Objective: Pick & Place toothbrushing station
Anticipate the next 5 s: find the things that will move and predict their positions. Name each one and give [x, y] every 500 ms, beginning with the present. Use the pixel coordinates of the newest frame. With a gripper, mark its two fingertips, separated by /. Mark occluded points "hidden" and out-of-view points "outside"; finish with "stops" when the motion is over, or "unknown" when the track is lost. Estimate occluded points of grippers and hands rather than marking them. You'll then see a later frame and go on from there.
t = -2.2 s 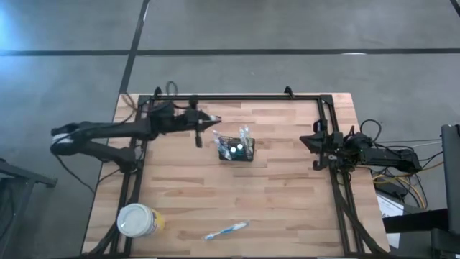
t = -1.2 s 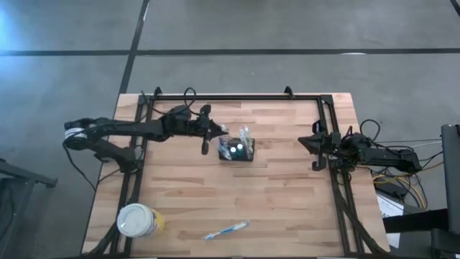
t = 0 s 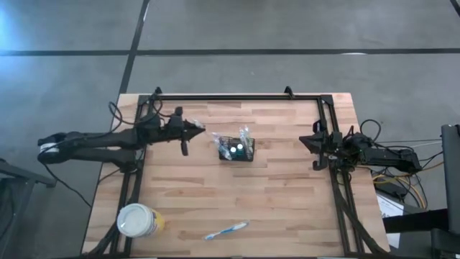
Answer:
plastic-wrapped toothbrush: [199, 126] [213, 132] [221, 136] [224, 140] [224, 140] [224, 138] [225, 139] stops
robot's left gripper: [202, 125]/[203, 126] [216, 130]/[216, 131] [223, 133]/[223, 134] [225, 135]/[225, 137] [223, 129]/[223, 138] [222, 131]/[223, 134] [223, 132]/[223, 133] [225, 135]/[225, 136] [225, 136]/[225, 139] [226, 132]/[226, 140] [209, 126]/[208, 136]

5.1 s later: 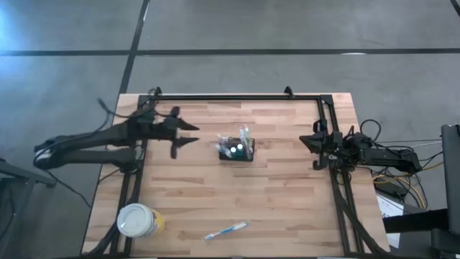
blue and white wrapped toothbrush: [226, 230] [226, 230] [226, 230] [226, 230] [226, 230] [226, 230] [226, 230] [226, 230] [227, 228] [222, 219] [228, 201]
robot's left gripper: [200, 126]/[200, 136] [176, 129]/[176, 130] [182, 139]/[182, 139] [182, 139]/[182, 140] [179, 129]/[179, 129] [180, 132]/[180, 133] [181, 139]/[181, 139] stops
robot's right gripper: [300, 138]/[300, 138] [299, 138]/[299, 138] [296, 140]/[296, 140] [285, 141]/[285, 141] [256, 156]/[256, 153] [233, 207]/[232, 199] [234, 235]/[233, 225] [237, 231]/[236, 222] [240, 228]/[240, 223] [236, 219]/[236, 219] [238, 204]/[237, 203]

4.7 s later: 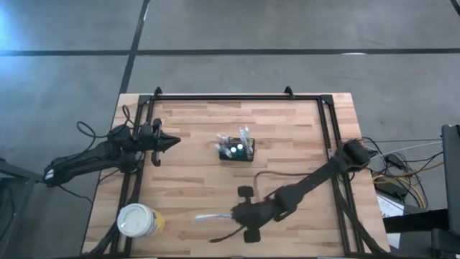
blue and white wrapped toothbrush: [218, 217] [234, 191] [235, 172] [232, 156] [227, 141] [222, 135] [219, 134] [208, 136] [197, 139] [191, 141] [203, 140]
robot's left gripper: [181, 139]/[181, 140] [180, 140]/[180, 141] [181, 139]/[180, 141] [185, 131]/[184, 145] [200, 124]/[198, 140] [219, 123]/[216, 140] [224, 123]/[221, 138] [222, 129]/[221, 131] [206, 128]/[206, 129] [189, 138]/[188, 139] [206, 138]/[206, 139]
robot's right gripper: [232, 217]/[232, 216] [241, 192]/[241, 192] [240, 174]/[240, 174] [236, 155]/[236, 155] [231, 145]/[231, 145] [227, 141]/[227, 140] [226, 139]/[226, 138] [226, 139]/[226, 138] [232, 139]/[232, 128] [258, 132]/[258, 130] [273, 136]/[273, 136]

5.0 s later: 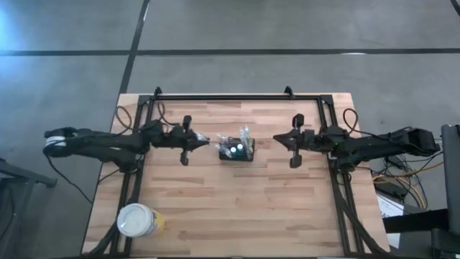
blue and white wrapped toothbrush: [203, 140] [220, 142] [224, 146] [226, 148] stops
robot's left gripper: [206, 138]/[206, 139] [222, 139]/[222, 141] [225, 142]/[225, 143] [227, 145]/[227, 146] [227, 146]/[227, 147] [226, 147]/[226, 149] [224, 140]/[224, 149] [223, 141]/[222, 146] [223, 145]/[223, 145] [222, 147]/[221, 151] [216, 142]/[213, 154]

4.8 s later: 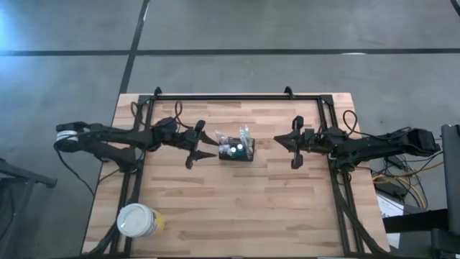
robot's left gripper: [219, 144]/[217, 153] [207, 140]/[203, 154] [186, 133]/[186, 139] [187, 137]/[187, 137] [179, 131]/[179, 131] [177, 130]/[177, 130] [179, 137]/[179, 137] [179, 137]/[179, 137] [176, 140]/[176, 140] [177, 144]/[177, 144] [178, 143]/[178, 143]
robot's right gripper: [274, 138]/[274, 138] [274, 140]/[274, 140] [272, 142]/[272, 142] [265, 142]/[265, 142] [280, 134]/[280, 134] [289, 131]/[289, 131] [293, 130]/[293, 130] [291, 131]/[291, 131] [291, 138]/[291, 138] [292, 152]/[292, 152] [287, 153]/[287, 153]

